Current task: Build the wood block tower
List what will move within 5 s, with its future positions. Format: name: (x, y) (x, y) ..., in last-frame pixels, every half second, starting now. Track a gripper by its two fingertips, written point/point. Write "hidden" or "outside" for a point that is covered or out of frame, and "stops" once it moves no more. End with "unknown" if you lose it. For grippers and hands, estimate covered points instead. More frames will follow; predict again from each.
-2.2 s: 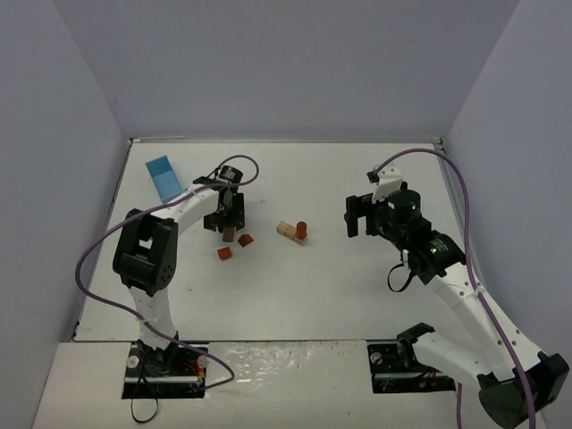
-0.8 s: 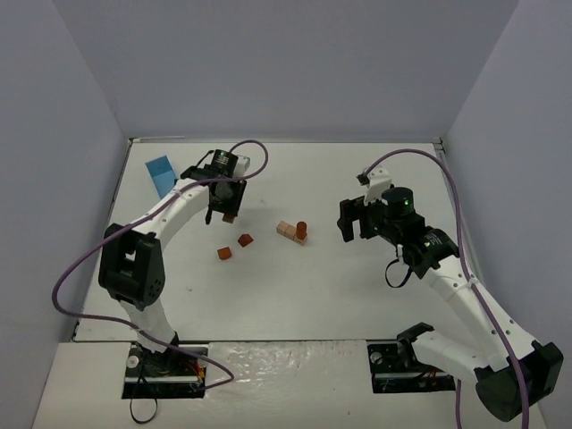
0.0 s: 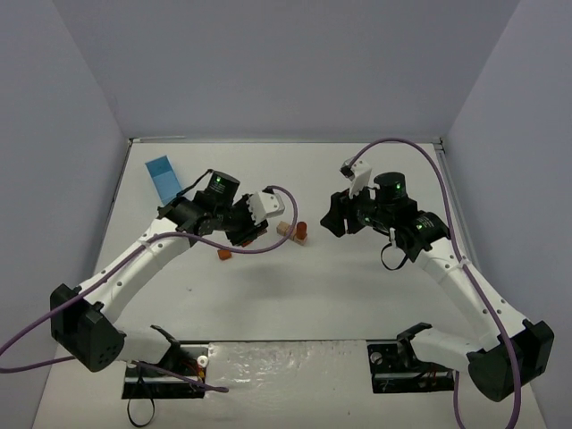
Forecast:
brown rectangular block: (254, 237) hidden hidden (282, 280) (282, 280) hidden hidden hidden hidden hidden hidden
robot's left gripper: (255, 230)/(257, 237) (270, 272)/(271, 279) (282, 273)/(284, 288) (243, 229)/(262, 245) (161, 236)/(191, 230) (155, 241)/(184, 234) stops
robot's right gripper: (321, 222)/(332, 216) (326, 226)/(337, 219) (330, 235)/(342, 227) (309, 248)/(319, 235) (284, 282)/(289, 267) (285, 289)/(289, 275) (283, 286)/(286, 274) (283, 283)/(284, 276) (285, 269)/(288, 262) (301, 232)/(306, 226) (301, 223)/(306, 218)

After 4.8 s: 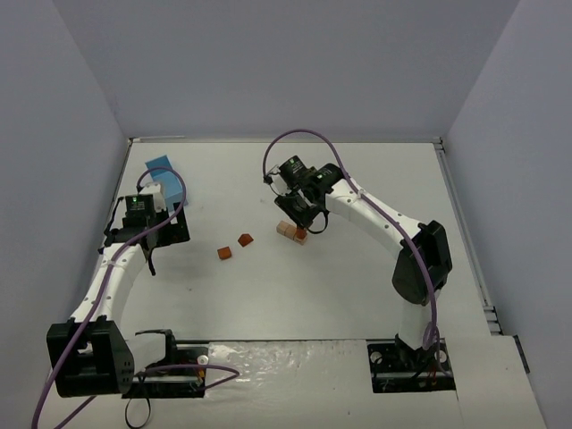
robot's left gripper: (157, 239)/(186, 234) (158, 239)/(187, 234) (159, 239)/(188, 234) (160, 239)/(188, 234) (160, 239)/(188, 234) (160, 239)/(188, 234) (160, 239)/(188, 234) (160, 239)/(189, 234) (161, 239)/(189, 234) (161, 239)/(189, 234) (175, 238)/(203, 236)
robot's right gripper: (301, 225)/(306, 220) (302, 224)/(307, 219) (302, 225)/(306, 219) (302, 229)/(306, 223) (302, 229)/(306, 224) (302, 231)/(306, 225) (302, 230)/(306, 225) (302, 231)/(306, 225) (302, 231)/(306, 225) (300, 233)/(308, 223) (294, 224)/(312, 203)

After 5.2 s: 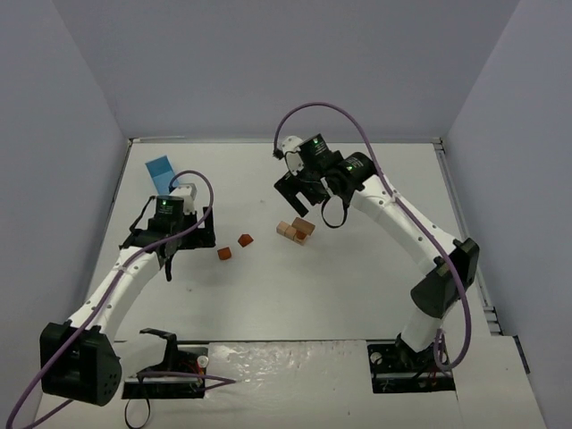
red-orange cube: (224, 254) (224, 254) (224, 254) (225, 254) (225, 255) hidden hidden hidden hidden (258, 269) (258, 269)
robot's left gripper: (185, 239)/(214, 238) (208, 245)/(231, 244) (223, 243)/(238, 243) (224, 249)/(235, 248) (224, 254)/(234, 253) (227, 257)/(230, 257) (253, 265)/(255, 265) (264, 269)/(269, 269) (259, 265)/(272, 264) (232, 268)/(249, 265) (179, 238)/(200, 232)
robot's right gripper: (297, 206)/(319, 185) (339, 199)/(368, 186) (349, 213)/(379, 202) (351, 220)/(380, 209) (350, 224)/(379, 212) (350, 224)/(379, 212) (346, 225)/(374, 213) (341, 228)/(368, 215) (339, 230)/(365, 216) (336, 231)/(361, 216) (285, 257)/(300, 237)

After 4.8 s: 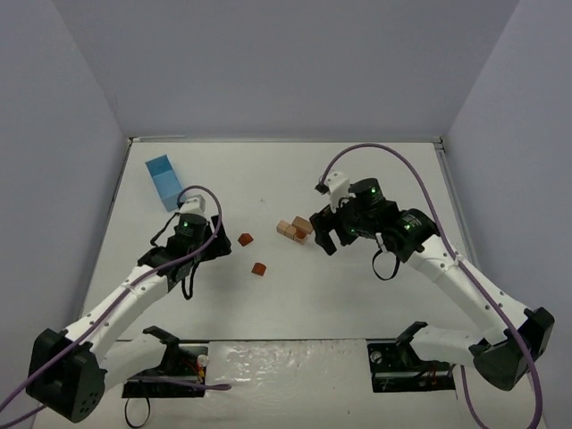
robot's left gripper: (207, 247)/(226, 243) (160, 243)/(184, 236) (154, 243)/(183, 239) (154, 243)/(183, 238) (156, 243)/(185, 239) (158, 243)/(186, 239) stops
robot's right gripper: (316, 242)/(336, 224) (260, 273)/(272, 254) (255, 280)/(265, 264) (255, 279)/(262, 267) (256, 276)/(264, 264) (258, 273)/(262, 266) (259, 268)/(262, 262) (284, 223)/(288, 217) (302, 221)/(306, 215) (301, 224)/(306, 219) (301, 226)/(305, 220)

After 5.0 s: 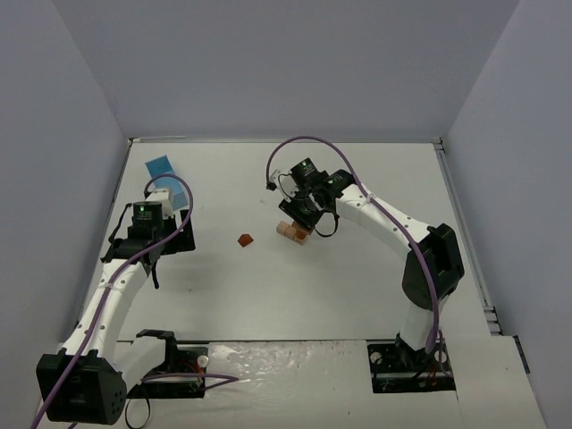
robot's left gripper: (162, 244)/(190, 240) (162, 244)/(190, 240) (162, 244)/(190, 240) (163, 244)/(190, 240) (163, 244)/(191, 240) (164, 244)/(191, 240) (193, 243)/(219, 244) (224, 232)/(243, 230) (240, 232)/(257, 235) (241, 236)/(256, 241) (247, 239)/(253, 241)
robot's right gripper: (301, 226)/(305, 220) (301, 227)/(305, 221) (301, 227)/(304, 221) (300, 227)/(304, 222) (300, 228)/(305, 221) (298, 231)/(308, 217) (320, 198)/(342, 180) (358, 209)/(385, 197) (364, 218)/(392, 205) (361, 220)/(390, 206) (359, 221)/(386, 207)

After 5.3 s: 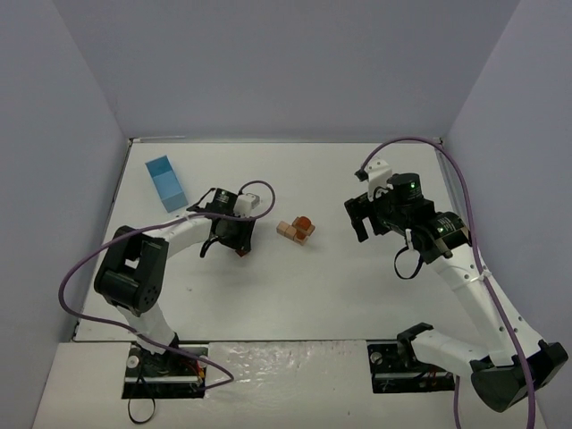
red-brown roof block: (242, 250) hidden hidden hidden hidden hidden (220, 268) (220, 268) (220, 268) (221, 267) hidden
robot's left gripper: (244, 247)/(250, 249) (230, 245)/(238, 247) (209, 255)/(216, 256) (213, 261)/(219, 262) (217, 263)/(227, 264) (221, 263)/(234, 263) (207, 261)/(226, 257) (213, 268)/(231, 264) (216, 266)/(228, 264) (218, 266)/(225, 264) (219, 255)/(226, 254)
robot's right gripper: (352, 224)/(378, 209) (347, 227)/(372, 211) (344, 229)/(369, 212) (343, 231)/(368, 214) (342, 232)/(367, 215) (342, 232)/(367, 215) (341, 233)/(365, 216) (341, 233)/(365, 216) (341, 233)/(365, 216) (340, 233)/(365, 216) (333, 233)/(355, 216)

